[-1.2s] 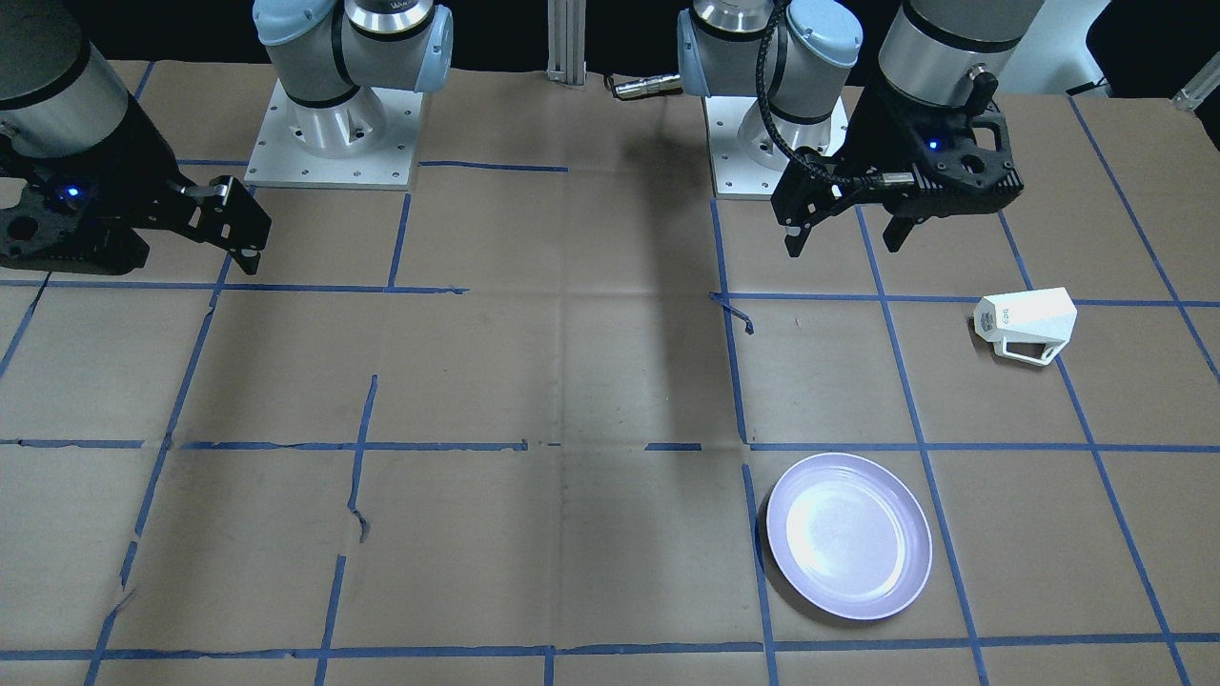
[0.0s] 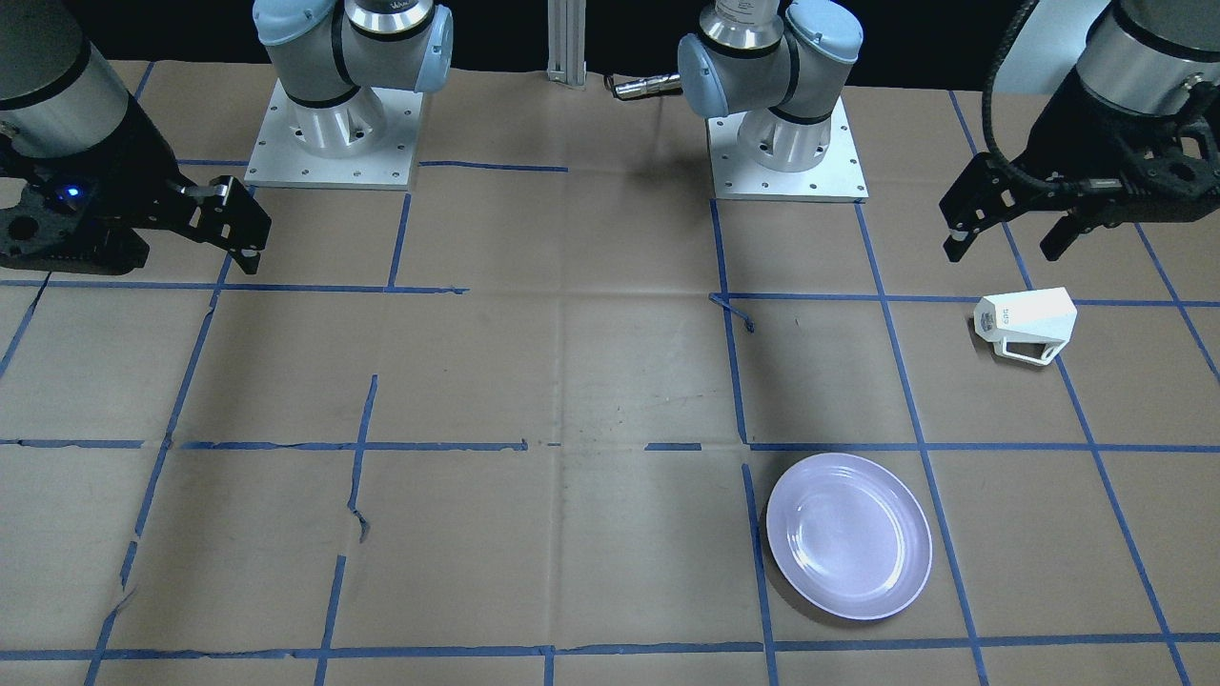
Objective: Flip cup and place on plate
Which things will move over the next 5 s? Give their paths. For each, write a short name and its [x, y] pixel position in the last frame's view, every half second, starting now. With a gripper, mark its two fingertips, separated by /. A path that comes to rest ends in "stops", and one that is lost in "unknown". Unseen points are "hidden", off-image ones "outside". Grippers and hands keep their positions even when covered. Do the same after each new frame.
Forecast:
white faceted cup with handle: [1026, 322] [1026, 322] [1026, 322] [1026, 322] [1026, 322] [1025, 322] [1021, 327] [1017, 332] [1003, 350] [939, 430] [878, 507]
robot's left gripper: [1080, 249]/[995, 248] [1157, 258]/[1090, 245] [1152, 296]/[1108, 274] [1117, 325]/[1086, 293] [1068, 324]/[1051, 292] [1044, 312]/[1038, 296] [1062, 297]/[1061, 296] [1064, 280]/[1063, 279] [1004, 319]/[1002, 318] [917, 424]/[914, 423] [855, 471]/[852, 470]

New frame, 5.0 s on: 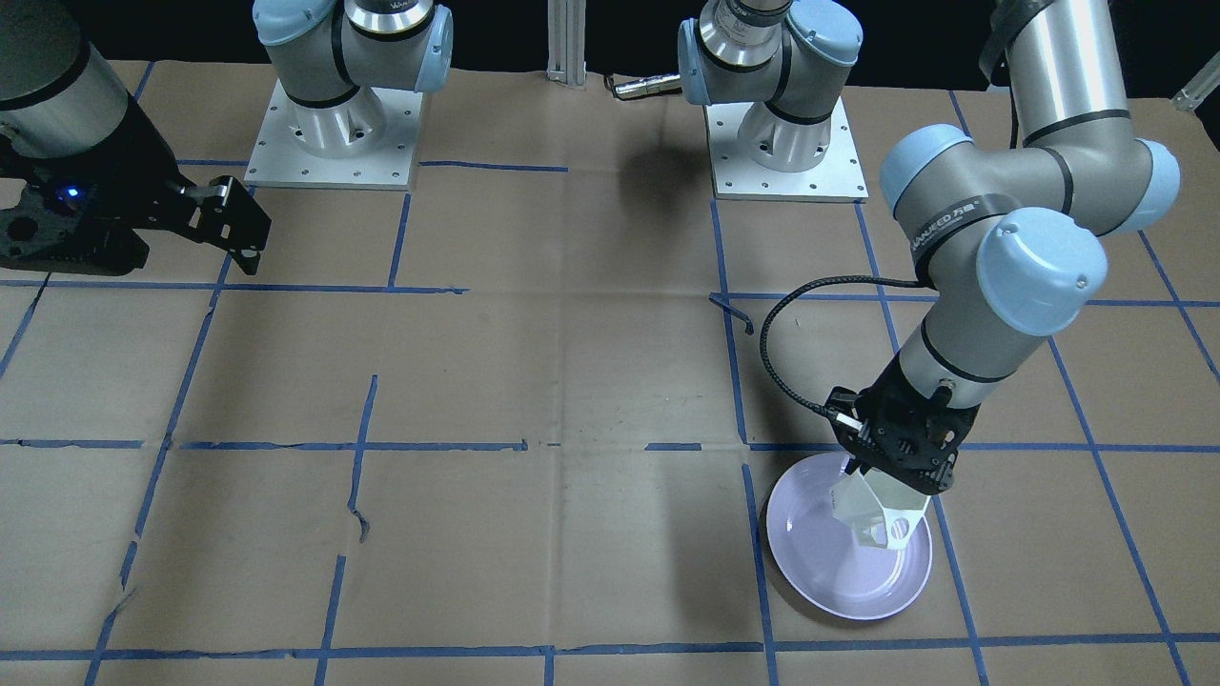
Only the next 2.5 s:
white faceted cup with handle: [879, 507] [864, 515] [852, 521] [853, 516] stops
robot's left gripper: [857, 470]/[854, 469] [835, 489]/[831, 487] [852, 496]/[825, 481] [884, 480]/[807, 451] [888, 383]/[799, 369] [877, 284]/[783, 275]

